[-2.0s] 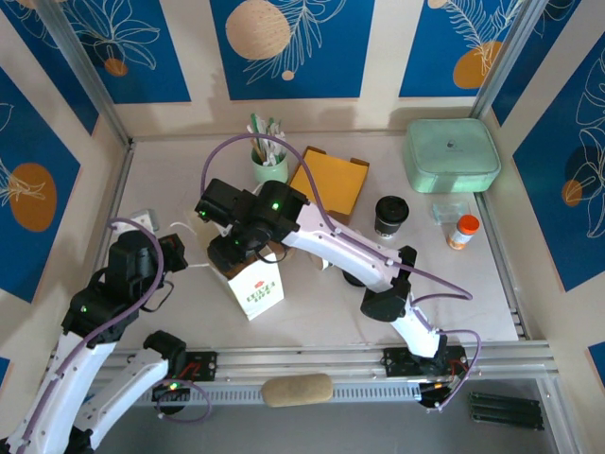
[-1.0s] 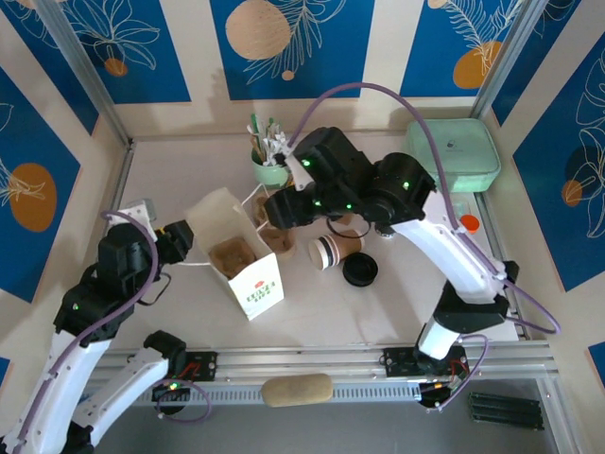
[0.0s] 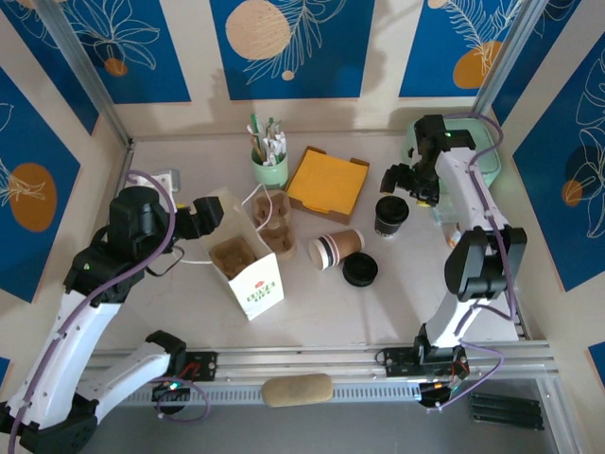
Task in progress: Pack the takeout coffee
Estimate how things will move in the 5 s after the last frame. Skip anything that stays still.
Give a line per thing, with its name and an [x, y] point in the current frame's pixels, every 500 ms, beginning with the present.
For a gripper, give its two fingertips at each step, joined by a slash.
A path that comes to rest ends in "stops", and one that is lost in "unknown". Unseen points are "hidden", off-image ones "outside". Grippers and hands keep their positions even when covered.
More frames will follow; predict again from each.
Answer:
black lidded coffee cup: [390, 216] [390, 216] [390, 216] [390, 216] [389, 216] [389, 217] [388, 217] [386, 213] [349, 186] [304, 173] [261, 191]
robot's left gripper: [185, 206]/[216, 201] [186, 206]/[217, 201] [185, 206]/[216, 201] [185, 207]/[216, 202] [184, 207]/[215, 202] [183, 207]/[214, 202] [184, 207]/[215, 202] [184, 207]/[215, 202] [177, 212]/[209, 207] [146, 226]/[180, 219] [153, 239]/[182, 233]
robot's right gripper: [389, 195]/[418, 203] [379, 197]/[409, 200] [380, 202]/[410, 204] [380, 205]/[406, 207] [379, 207]/[405, 208] [379, 208]/[403, 208] [379, 208]/[401, 208] [378, 206]/[400, 205] [354, 182]/[378, 178] [309, 172]/[334, 162] [265, 198]/[290, 180]

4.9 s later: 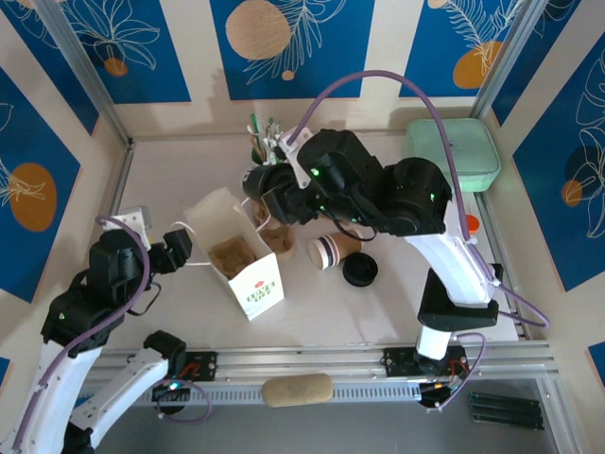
black lidded coffee cup: [268, 184] [231, 221] [230, 249] [234, 257] [236, 259] [239, 261] hidden hidden hidden hidden hidden
robot's left gripper: [151, 238]/[182, 231] [159, 239]/[177, 235] [173, 236]/[175, 236] [177, 236]/[178, 236] [178, 236]/[179, 236] [182, 235]/[182, 235] [196, 234]/[197, 234] [204, 237]/[205, 237] stops
robot's right gripper: [274, 193]/[299, 176] [230, 224]/[253, 207] [224, 248]/[245, 233] [225, 253]/[246, 238] [225, 260]/[245, 245] [231, 264]/[250, 248] [240, 259]/[260, 244] [246, 262]/[265, 246] [243, 267]/[261, 249] [243, 269]/[260, 251] [246, 274]/[262, 255]

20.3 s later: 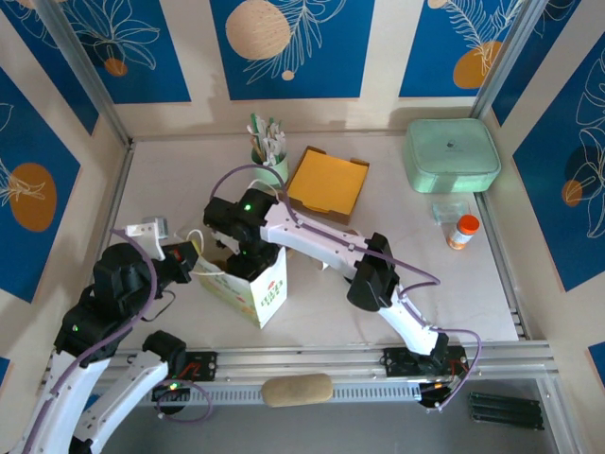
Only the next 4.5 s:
robot's right gripper: [248, 284]/[264, 268] [250, 285]/[265, 269] [250, 285]/[265, 269] [250, 285]/[265, 269] [250, 285]/[265, 269] [250, 285]/[265, 269] [250, 285]/[265, 269] [249, 286]/[263, 269] [242, 278]/[257, 260] [238, 268]/[255, 251]

